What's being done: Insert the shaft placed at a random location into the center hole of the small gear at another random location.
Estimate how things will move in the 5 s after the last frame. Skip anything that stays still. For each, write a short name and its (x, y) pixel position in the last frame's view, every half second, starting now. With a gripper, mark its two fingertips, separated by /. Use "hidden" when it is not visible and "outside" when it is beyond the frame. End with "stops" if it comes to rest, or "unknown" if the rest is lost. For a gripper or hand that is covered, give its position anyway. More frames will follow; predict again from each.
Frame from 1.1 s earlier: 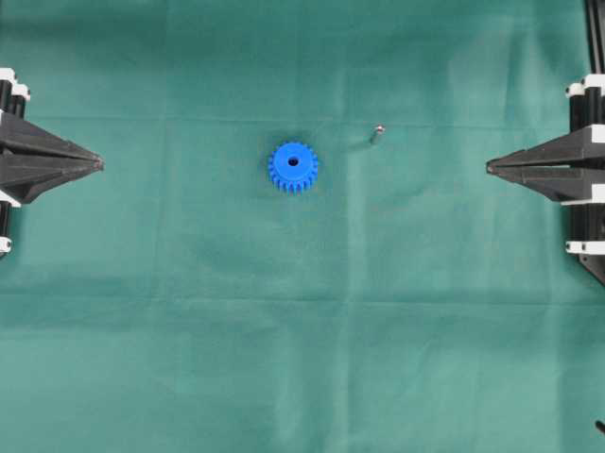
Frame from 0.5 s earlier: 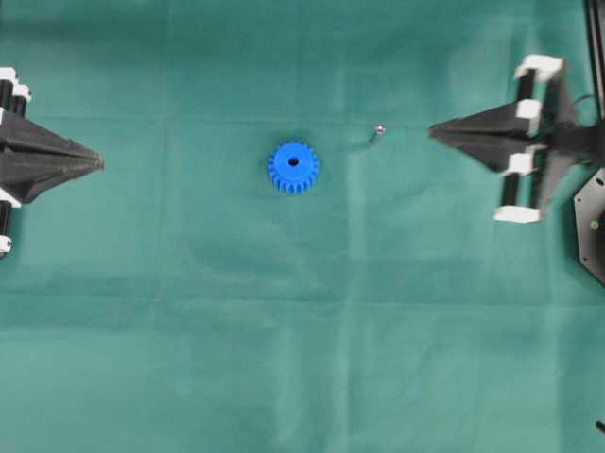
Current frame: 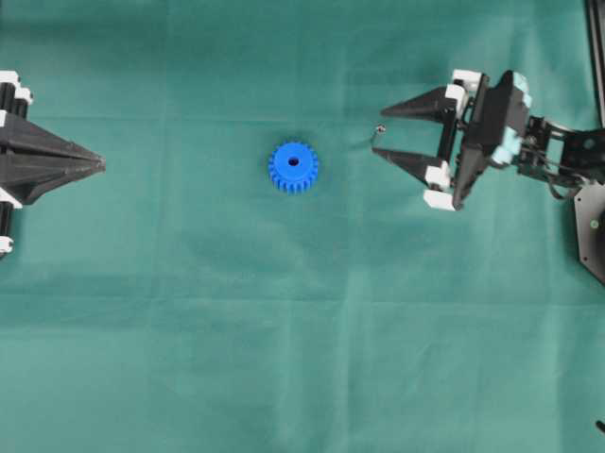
small metal shaft: (377, 133) (378, 132) (378, 131) (381, 127) (384, 121) (349, 130) (300, 144) (290, 147) (293, 153) (293, 158) (292, 160)
robot's right gripper: (377, 151)/(391, 106) (370, 146)/(388, 107) (377, 131)/(384, 117) (378, 128)/(385, 113) (388, 120)/(395, 104) (347, 131)/(352, 114) (284, 144)/(288, 126) (284, 150)/(289, 133) (286, 155)/(290, 138) (287, 162)/(291, 145) (285, 164)/(290, 148)

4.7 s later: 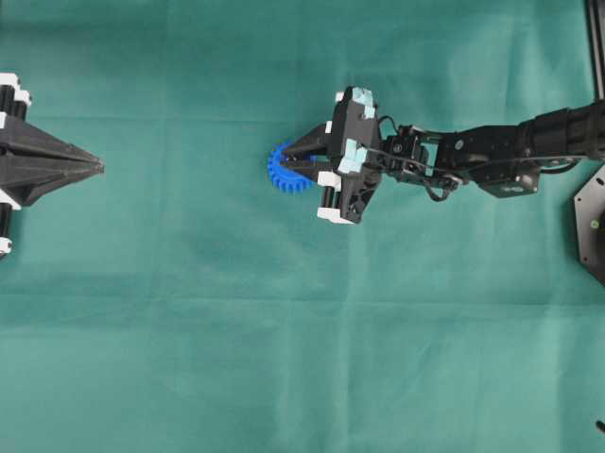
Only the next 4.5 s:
robot's right gripper: (285, 164)/(290, 148) (287, 165)/(291, 149) (279, 170)/(294, 118) (290, 156)/(305, 98) (380, 170)/(392, 110) (458, 181)/(466, 120) (461, 181)/(469, 120) (461, 185)/(470, 125) stops

